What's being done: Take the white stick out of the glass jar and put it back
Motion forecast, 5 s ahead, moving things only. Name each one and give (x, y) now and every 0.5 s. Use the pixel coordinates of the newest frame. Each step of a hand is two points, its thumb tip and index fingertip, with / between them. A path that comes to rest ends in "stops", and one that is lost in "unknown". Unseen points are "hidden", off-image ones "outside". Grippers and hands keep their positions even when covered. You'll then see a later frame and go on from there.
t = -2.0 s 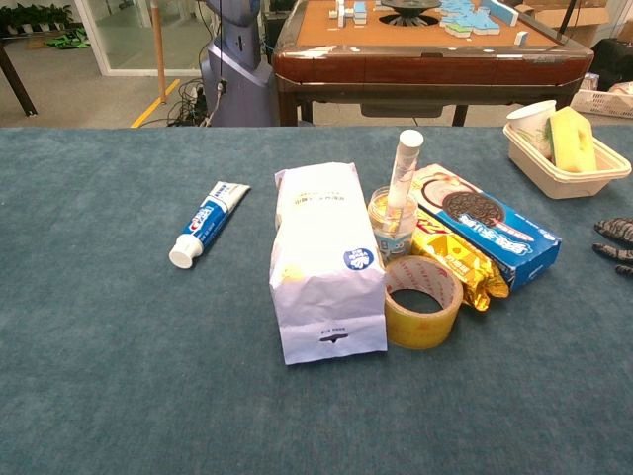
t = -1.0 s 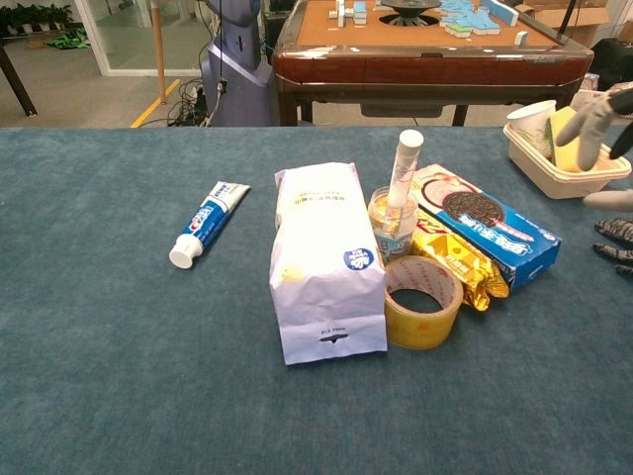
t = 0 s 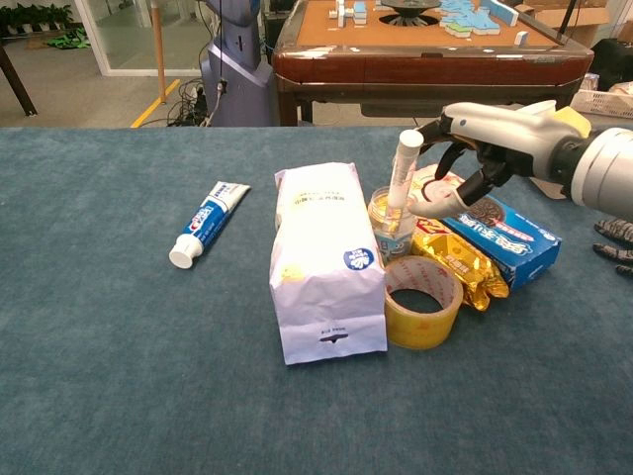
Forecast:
clear tube with white stopper: (400, 192) (400, 192) (399, 190) (402, 167) (460, 111) (565, 71) (601, 100) (581, 117) (599, 123) (585, 114) (597, 107)
right robot hand: (409, 207)/(395, 168) (395, 212)/(385, 191) (398, 209)/(389, 191) (399, 185)/(395, 173) (456, 117)/(452, 109) (575, 57)/(563, 51) (597, 111)/(590, 103) (585, 116)/(576, 108) (598, 131)/(589, 121) (590, 112)/(580, 106) (597, 116)/(589, 108)

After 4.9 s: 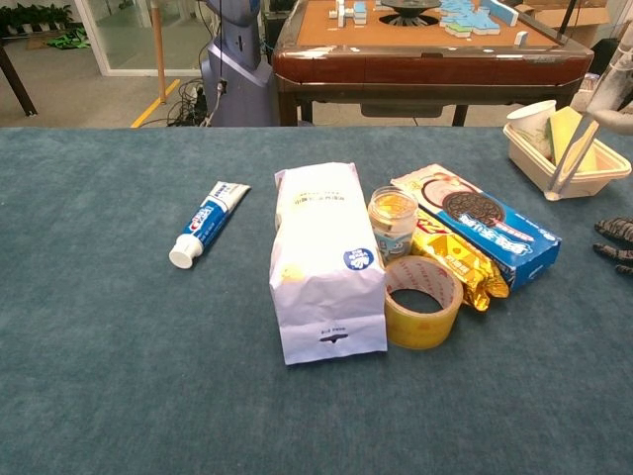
clear tube with white stopper: (596, 106) (599, 110) (587, 120) (576, 122) (560, 111) (498, 96) (443, 102) (420, 136) (406, 177) (396, 191) (393, 190)
right robot hand: (596, 116)/(589, 108) (598, 118)/(591, 109) (589, 122)/(581, 114) (581, 121)/(571, 115) (562, 114)/(550, 108) (501, 98)/(489, 93) (444, 106)/(434, 101) (418, 147)/(409, 140) (412, 188)/(399, 157) (484, 190)/(465, 131) outside

